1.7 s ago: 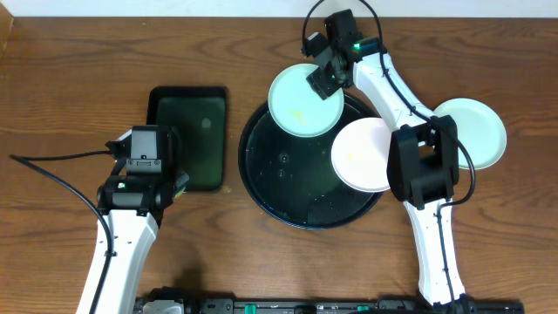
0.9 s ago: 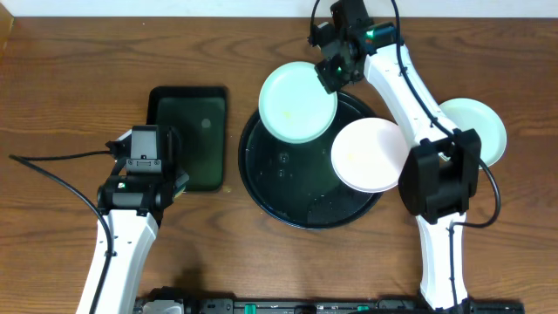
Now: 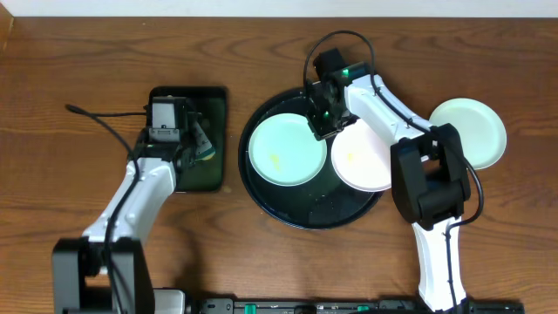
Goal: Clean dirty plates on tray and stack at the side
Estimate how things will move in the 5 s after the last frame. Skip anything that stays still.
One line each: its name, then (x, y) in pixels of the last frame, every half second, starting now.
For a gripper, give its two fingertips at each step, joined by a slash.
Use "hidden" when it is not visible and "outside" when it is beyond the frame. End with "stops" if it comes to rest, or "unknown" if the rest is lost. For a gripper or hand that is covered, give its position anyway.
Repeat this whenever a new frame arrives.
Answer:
white plate: (370, 154) (370, 154) (370, 154) (370, 154) (370, 154) (370, 154) (370, 154) (365, 165) (362, 173) stops
green and yellow sponge: (198, 140) (196, 143) (194, 146) (193, 144) (191, 142) (192, 145) (196, 143) (229, 143) (259, 144) (267, 143) (276, 142)
robot's left gripper: (198, 129)/(200, 128) (190, 138)/(202, 132) (183, 139)/(205, 128) (185, 141)/(198, 134) (190, 134)/(192, 133) (190, 139)/(192, 138) (186, 124)/(188, 122) (240, 139)/(242, 138) (272, 133)/(274, 132) (287, 131)/(289, 130) (280, 136)/(282, 136)

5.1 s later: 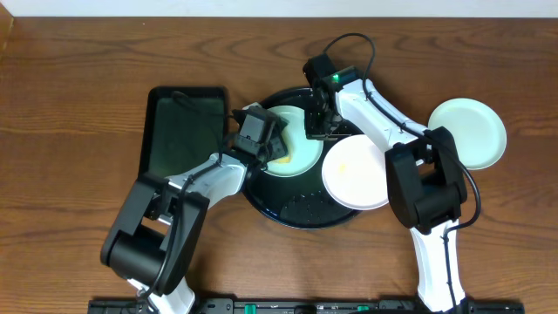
mint green plate: (286, 141) (285, 141) (285, 140) (285, 140) (284, 140) (284, 140) (284, 140) (284, 140) (292, 123) (306, 96) (317, 80)
green and yellow sponge: (277, 142) (260, 137) (287, 138) (277, 143) (274, 134) (278, 137) (272, 140) (245, 121) (212, 120) (179, 139) (161, 151)
robot's left gripper: (278, 136)/(281, 136) (263, 118)/(266, 117) (295, 134)/(297, 133) (268, 142)/(270, 141) (261, 120)/(263, 119) (286, 128)/(289, 127) (269, 137)/(271, 136) (243, 114)/(245, 113) (196, 117)/(199, 116) (146, 139)/(148, 137) (150, 141)/(152, 139)
robot's right gripper: (322, 138)/(322, 138) (321, 137)/(321, 137) (321, 137)/(321, 137) (321, 137)/(321, 137) (321, 137)/(321, 137) (321, 137)/(321, 137) (321, 137)/(321, 137) (321, 137)/(321, 137) (322, 115)/(322, 115) (333, 63)/(333, 63) (320, 52)/(320, 52)

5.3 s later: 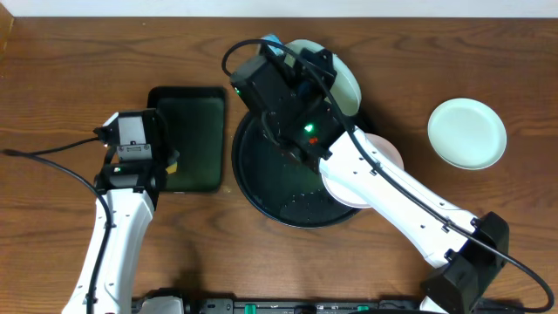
mint green plate: (323, 78) (340, 119) (408, 117) (457, 126) (467, 133) stops
white plate: (362, 170) (362, 170) (362, 170) (362, 170) (362, 170) (362, 170) (362, 170) (362, 170) (351, 165) (340, 160) (323, 151)
green and yellow sponge: (164, 152) (166, 152) (167, 152) (167, 153) (167, 153) (167, 153) (167, 153) (167, 153) (168, 152) (170, 152) (175, 145)
robot's left gripper: (153, 143)/(155, 141) (157, 143)/(159, 141) (158, 143)/(160, 141) (158, 143)/(160, 141) (158, 143)/(160, 141) (158, 143)/(160, 141) (158, 143)/(160, 141) (158, 143)/(160, 141) (161, 142)/(163, 140) (161, 142)/(163, 140) (178, 132)/(180, 130)
robot's right gripper: (328, 55)/(328, 55) (355, 91)/(355, 91) (440, 107)/(440, 107) (507, 146)/(507, 146) (504, 142)/(515, 153) (417, 118)/(435, 126) (393, 152)/(419, 157) (388, 161)/(417, 166) (393, 175)/(407, 179) (387, 171)/(387, 171) (353, 143)/(353, 143)

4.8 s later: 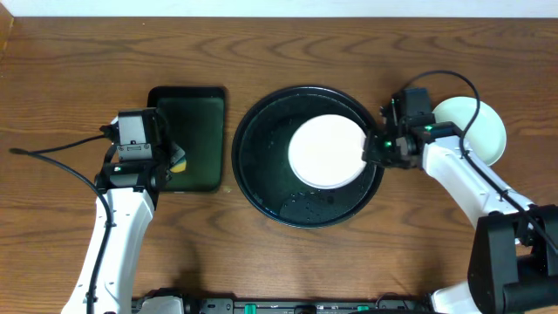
white plate: (328, 152) (317, 150) (305, 151) (304, 151) (303, 152) (303, 152) (303, 153) stops
green and yellow sponge: (171, 151) (182, 137) (192, 132) (189, 134) (196, 137) (240, 143) (281, 148) (300, 147) (300, 146) (286, 146) (286, 146)
robot's left gripper: (165, 140)/(167, 138) (197, 128)/(199, 127) (190, 121)/(192, 120) (186, 132)/(188, 131) (179, 115)/(182, 114) (232, 126)/(234, 125) (289, 144)/(291, 144) (316, 135)/(318, 135) (305, 144)/(307, 143) (279, 140)/(282, 140) (271, 130)/(274, 130)
robot's right gripper: (364, 152)/(364, 152) (349, 149)/(349, 149) (341, 153)/(341, 153) (339, 153)/(339, 153) (339, 153)/(339, 153) (339, 152)/(339, 152) (338, 152)/(338, 152) (338, 152)/(338, 152) (338, 153)/(338, 153) stops

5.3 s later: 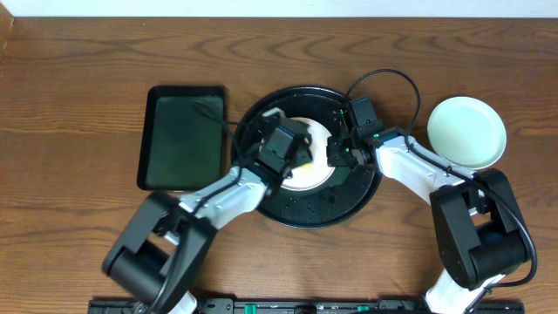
white plate: (299, 154) (299, 154) (298, 155) (309, 145) (329, 121) (338, 104) (354, 107) (379, 117) (405, 128) (467, 131) (469, 135)
green and yellow sponge: (298, 147) (291, 149) (283, 151) (230, 140) (186, 138) (175, 140) stops
robot's left gripper: (307, 142)/(309, 141) (295, 156)/(297, 155) (258, 141)/(260, 140) (205, 122)/(208, 120) (163, 132)/(165, 130) stops
robot's right gripper: (335, 155)/(335, 155) (335, 155)/(335, 155) (334, 156)/(334, 156) (340, 131)/(340, 131) (358, 104)/(358, 104) (345, 83)/(345, 83) (345, 112)/(345, 112) (366, 101)/(366, 101) (448, 123)/(448, 123) (524, 150)/(524, 150) (491, 139)/(518, 165)

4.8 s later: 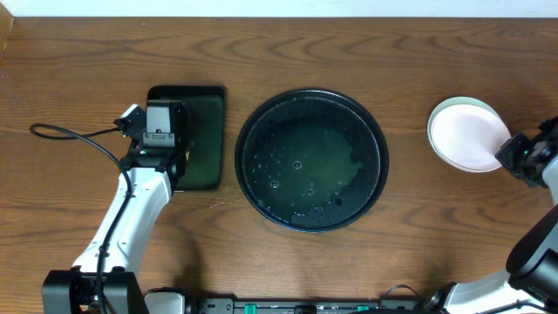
green and yellow sponge: (177, 140) (179, 137) (185, 136) (188, 136) (181, 136) stops
robot's left gripper: (166, 134)/(168, 132) (168, 130)/(170, 128) (184, 127)/(191, 122) (175, 133)/(200, 116) (156, 165)/(186, 145) (147, 212)/(178, 193) stops
robot's right gripper: (505, 155)/(508, 158) (481, 119)/(507, 144) (409, 123)/(447, 129) (388, 143)/(429, 142) (399, 188)/(444, 184) (411, 225)/(460, 218) (409, 233)/(458, 226) (409, 237)/(458, 231) (415, 229)/(469, 214) (399, 194)/(447, 180) (394, 185)/(440, 172)

